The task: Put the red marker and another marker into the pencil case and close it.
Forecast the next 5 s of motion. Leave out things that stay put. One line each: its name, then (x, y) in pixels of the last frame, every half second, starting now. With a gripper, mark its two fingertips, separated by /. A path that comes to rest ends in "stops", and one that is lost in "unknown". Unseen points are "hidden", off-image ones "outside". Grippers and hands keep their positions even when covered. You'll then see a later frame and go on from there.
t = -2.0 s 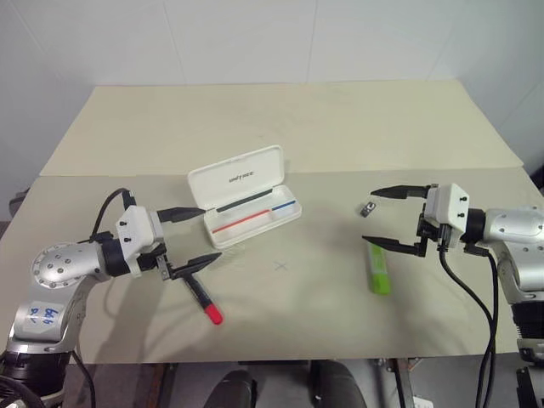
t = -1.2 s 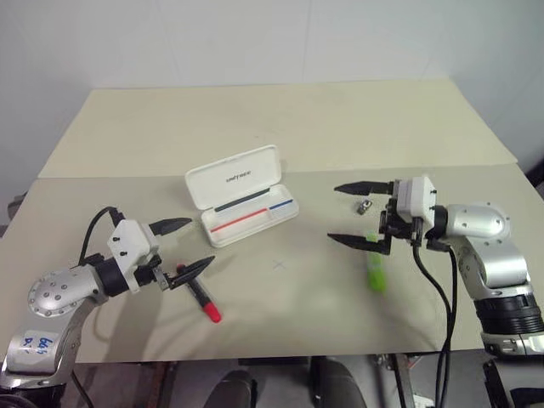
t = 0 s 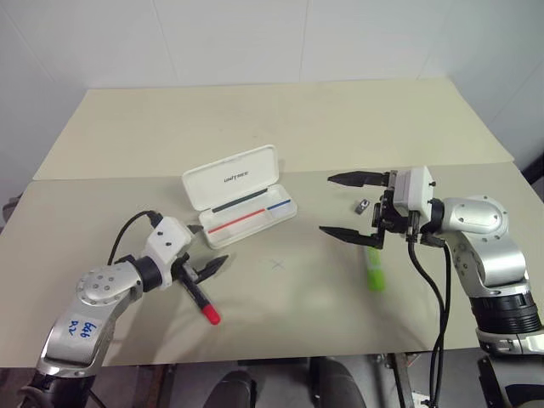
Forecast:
white pencil case: (241, 196) (241, 196) (241, 196) (240, 196) (239, 196) (235, 193) (264, 204) (276, 222) (280, 238) (282, 244) (282, 239)
left gripper: (204, 227)/(229, 255) (201, 226)/(224, 254) (208, 226)/(229, 255) (215, 228)/(233, 255) (223, 230)/(233, 249) (223, 235)/(227, 241) (245, 244)/(249, 251) (249, 261)/(251, 267) (246, 276)/(248, 282) (247, 278)/(247, 290) (251, 263)/(248, 304)
right gripper: (327, 178)/(319, 227) (322, 177)/(312, 225) (319, 177)/(308, 225) (314, 177)/(303, 225) (311, 175)/(301, 224) (309, 170)/(298, 219) (313, 170)/(302, 219) (332, 187)/(325, 237) (350, 207)/(347, 258) (354, 220)/(356, 272) (343, 208)/(344, 261)

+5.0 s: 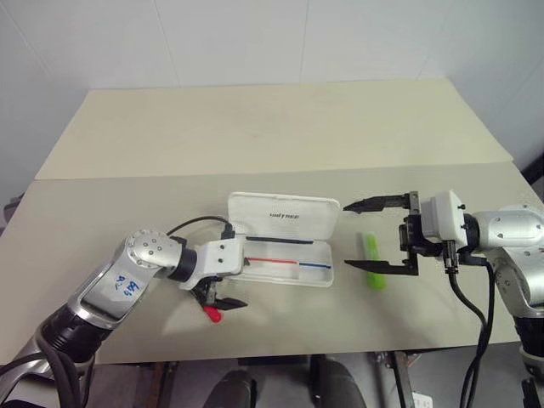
white pencil case: (282, 239) (280, 239) (277, 241) (275, 241) (271, 241) (271, 241) (271, 241) (271, 241) (271, 241) (271, 241) (279, 237)
black marker with red cap: (198, 295) (198, 295) (196, 295) (193, 296) (190, 298) (190, 298) (190, 298) (190, 298) (190, 298) (190, 298) (186, 302)
small metal pencil sharpener: (363, 207) (360, 205) (358, 205) (354, 204) (350, 202) (350, 202) (350, 202) (350, 202) (350, 202) (350, 202) (357, 204)
left gripper: (251, 263)/(248, 304) (246, 262)/(245, 305) (232, 253)/(234, 302) (193, 276)/(190, 332) (180, 259)/(162, 312) (192, 252)/(175, 302) (201, 248)/(178, 296) (198, 270)/(164, 310) (195, 281)/(158, 314) (200, 281)/(163, 310) (187, 295)/(178, 301)
right gripper: (343, 208)/(344, 261) (332, 205)/(332, 255) (325, 209)/(327, 258) (325, 204)/(327, 252) (321, 205)/(323, 252) (319, 205)/(320, 252) (317, 205)/(316, 251) (332, 225)/(337, 273) (328, 218)/(330, 267) (325, 215)/(326, 263) (322, 211)/(322, 259)

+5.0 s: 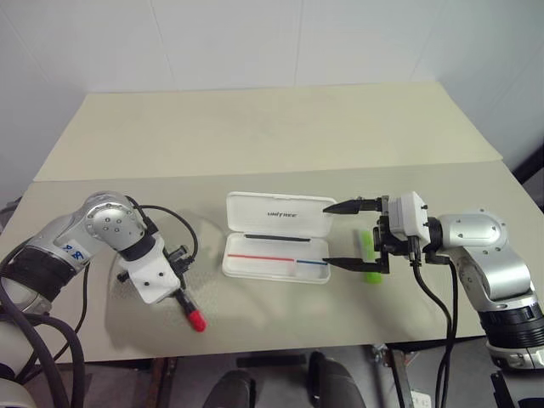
black marker with red cap: (186, 302) (195, 304) (222, 282) (248, 254) (260, 254) (260, 256) (261, 256) (261, 255) (262, 254) stops
left gripper: (187, 295)/(178, 301) (195, 298)/(186, 303) (216, 276)/(210, 284) (241, 251)/(237, 258) (254, 248)/(251, 259) (256, 245)/(252, 261) (258, 240)/(253, 264) (262, 231)/(253, 269) (268, 241)/(256, 283) (254, 216)/(249, 263) (252, 222)/(251, 269)
right gripper: (322, 211)/(322, 259) (318, 210)/(317, 259) (317, 211)/(316, 259) (328, 216)/(328, 264) (329, 218)/(328, 266) (326, 217)/(325, 266) (321, 217)/(319, 265) (316, 216)/(313, 263) (316, 213)/(313, 260) (356, 200)/(343, 235) (394, 218)/(370, 239)

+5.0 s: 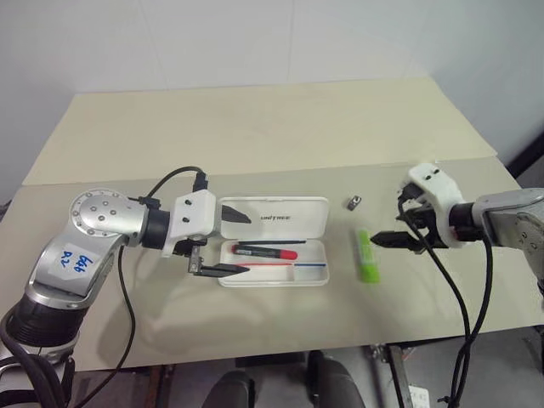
green highlighter: (366, 255) (368, 256) (369, 257) (365, 255) (363, 254) (358, 222) (356, 171) (322, 193) (291, 225) (267, 254) (258, 258)
left gripper: (252, 222)/(251, 269) (252, 231)/(252, 279) (248, 234)/(250, 281) (247, 234)/(249, 281) (247, 234)/(248, 281) (244, 233)/(246, 280) (241, 232)/(243, 280) (226, 231)/(233, 279) (210, 230)/(220, 278) (197, 231)/(210, 280) (196, 232)/(209, 280)
right gripper: (394, 218)/(370, 239) (386, 228)/(361, 243) (383, 246)/(360, 267) (376, 248)/(354, 264) (369, 252)/(355, 260) (364, 223)/(351, 230) (364, 173)/(348, 181) (326, 192)/(317, 205) (292, 220)/(291, 238) (261, 244)/(269, 267) (242, 246)/(261, 272)

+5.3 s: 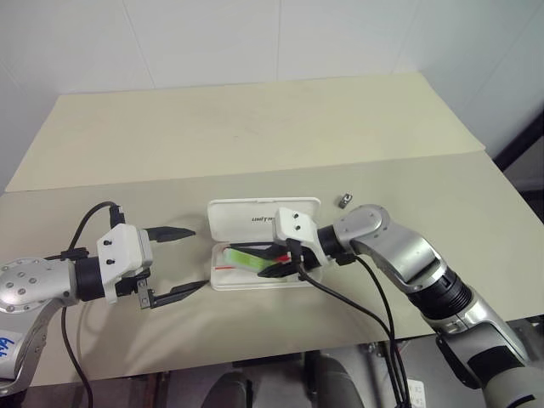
green highlighter: (253, 261) (253, 267) (254, 274) (253, 277) (252, 276) stops
left gripper: (196, 233)/(209, 280) (198, 231)/(211, 277) (201, 228)/(213, 275) (209, 224)/(220, 270) (218, 218)/(230, 265) (225, 214)/(238, 260) (235, 211)/(245, 257) (243, 202)/(258, 247) (248, 196)/(266, 241) stops
right gripper: (231, 247)/(257, 275) (255, 241)/(271, 273) (284, 235)/(291, 271) (314, 227)/(313, 261) (335, 218)/(329, 247) (334, 205)/(322, 230) (336, 190)/(316, 211) (341, 191)/(322, 211) (344, 192)/(325, 211) (342, 191)/(324, 206) (339, 191)/(326, 199)

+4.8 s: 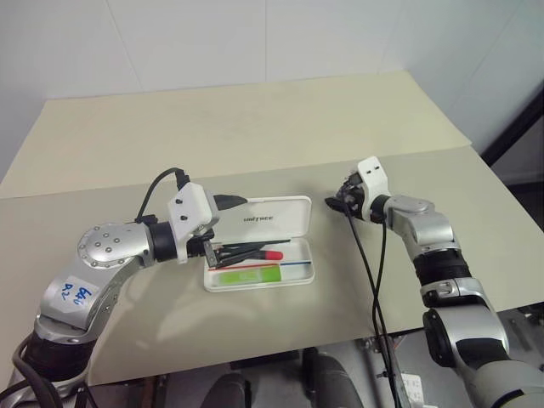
small metal pencil sharpener: (342, 195) (337, 196) (374, 203) (351, 222) (338, 237) (322, 248) (308, 258) (306, 265) stops
left gripper: (248, 201)/(265, 244) (248, 201)/(265, 244) (247, 204)/(264, 249) (253, 207)/(266, 252) (247, 215)/(259, 260) (239, 225)/(251, 270) (235, 230)/(247, 276) stops
right gripper: (340, 190)/(325, 200) (337, 192)/(328, 197) (371, 201)/(364, 207) (347, 218)/(342, 225) (332, 234)/(329, 243) (316, 246)/(314, 255) (301, 256)/(300, 266) (298, 260)/(298, 279) (298, 254)/(298, 289) (305, 247)/(303, 275) (317, 243)/(315, 263)

